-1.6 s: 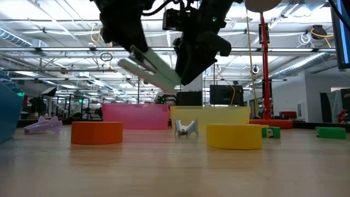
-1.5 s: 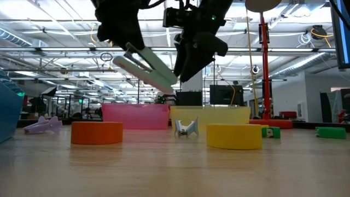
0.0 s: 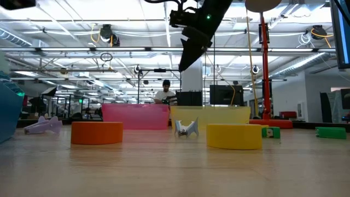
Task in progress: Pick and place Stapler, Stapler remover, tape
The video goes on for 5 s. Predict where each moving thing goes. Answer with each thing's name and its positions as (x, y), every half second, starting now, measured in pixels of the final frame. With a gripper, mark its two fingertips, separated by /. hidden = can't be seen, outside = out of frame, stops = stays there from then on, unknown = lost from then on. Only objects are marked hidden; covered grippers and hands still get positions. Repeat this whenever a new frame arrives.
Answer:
robot's left gripper: outside outside outside outside outside outside (56, 19)/outside (87, 29)/(89, 17) (91, 32)/(94, 20) stops
robot's right gripper: (180, 70)/(184, 69) (180, 69)/(183, 68) (179, 68)/(182, 66) (179, 67)/(182, 66) (179, 67)/(181, 66) (179, 68)/(181, 66) (231, 81)/(226, 78) (244, 101)/(236, 97) (240, 108)/(231, 105) (241, 109)/(232, 106) (244, 125)/(234, 118)

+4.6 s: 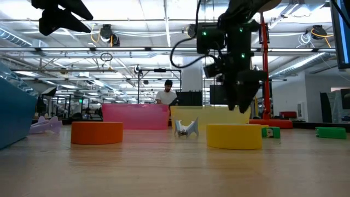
small yellow stapler: hidden hidden hidden hidden hidden (185, 12) (184, 7) (182, 5) (180, 6) (178, 7) (178, 9)
robot's left gripper: (91, 32)/(94, 20) (91, 32)/(94, 20) (93, 29)/(96, 17) (99, 18)/(101, 4) (106, 15)/outside (128, 17)/outside (165, 13)/outside (174, 11)/outside (175, 11)/outside (176, 12)/outside (176, 8)/(177, 2)
robot's right gripper: (245, 114)/(234, 110) (246, 127)/(236, 121) (248, 134)/(240, 127) (242, 133)/(239, 130) (223, 111)/(222, 110) (185, 33)/(185, 37) (180, 3)/(179, 9) (175, 2)/(174, 7) stops

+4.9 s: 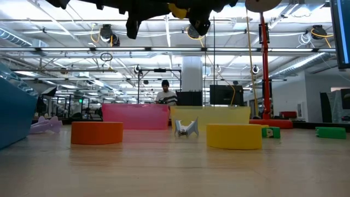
small yellow stapler: (178, 9) (179, 11) (178, 18) hidden hidden hidden hidden hidden hidden hidden hidden
robot's left gripper: (176, 8)/(177, 3) (177, 9)/(178, 3) (175, 15)/(176, 9) outside outside outside outside outside outside outside outside
robot's right gripper: (174, 2)/(173, 7) (177, 4)/(176, 13) (184, 5)/(180, 26) (201, 43)/(197, 56) (199, 42)/(195, 54) (195, 38)/(192, 52) (195, 39)/(192, 52) (195, 39)/(192, 52) (219, 57)/(213, 67) (252, 98)/(242, 95) (268, 122)/(252, 116)

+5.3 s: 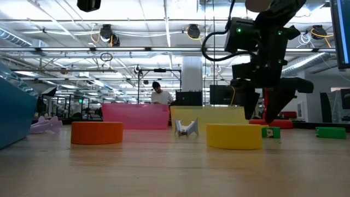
small yellow stapler: (262, 130) (262, 130) (261, 130) (235, 78) (213, 36) (197, 10) (194, 9) (194, 10) (196, 11) (195, 17) (196, 15)
robot's left gripper: outside outside outside outside (169, 12)/outside (187, 16)/outside (191, 14)/outside (193, 11)/outside (194, 7)/(196, 1) (192, 12)/(194, 6) (192, 8)/(194, 2)
robot's right gripper: (265, 124)/(247, 119) (271, 134)/(254, 129) (264, 133)/(256, 131) (246, 104)/(244, 104) (200, 11)/(198, 15) (194, 8)/(192, 12) (191, 7)/(189, 11) (191, 7)/(189, 12) (192, 7)/(190, 14) (199, 8)/(191, 26) (203, 9)/(193, 31)

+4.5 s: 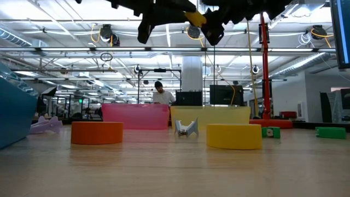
robot's left gripper: (192, 12)/(194, 6) (192, 8)/(194, 2) outside outside outside outside outside outside (27, 26)/(43, 5) (94, 8)/outside (99, 15)/outside
robot's right gripper: (199, 8)/(191, 26) (203, 9)/(193, 31) (216, 33)/(208, 54) (222, 52)/(216, 69) (219, 53)/(214, 69) (217, 51)/(212, 68) (217, 51)/(212, 68) (232, 64)/(225, 78) (292, 98)/(285, 104) (323, 119)/(319, 121) (329, 117)/(324, 121)

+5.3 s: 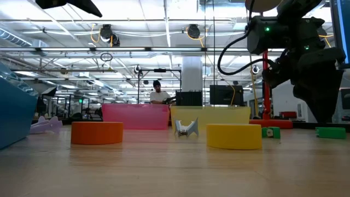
small green stapler: (331, 132) (331, 132) (331, 132) (331, 132) (291, 89) (225, 15) hidden hidden (206, 1) (207, 1) hidden
robot's left gripper: (102, 17)/(113, 1) (103, 19)/(114, 4) (103, 20)/(114, 4) (104, 20)/(114, 4) (118, 7)/outside outside outside outside (198, 5)/outside outside outside
robot's right gripper: (330, 119)/(325, 122) (336, 127)/(332, 130) (336, 130)/(332, 135) (345, 140)/(344, 142) (337, 129)/(336, 131) (218, 12)/(217, 19) outside outside outside stops

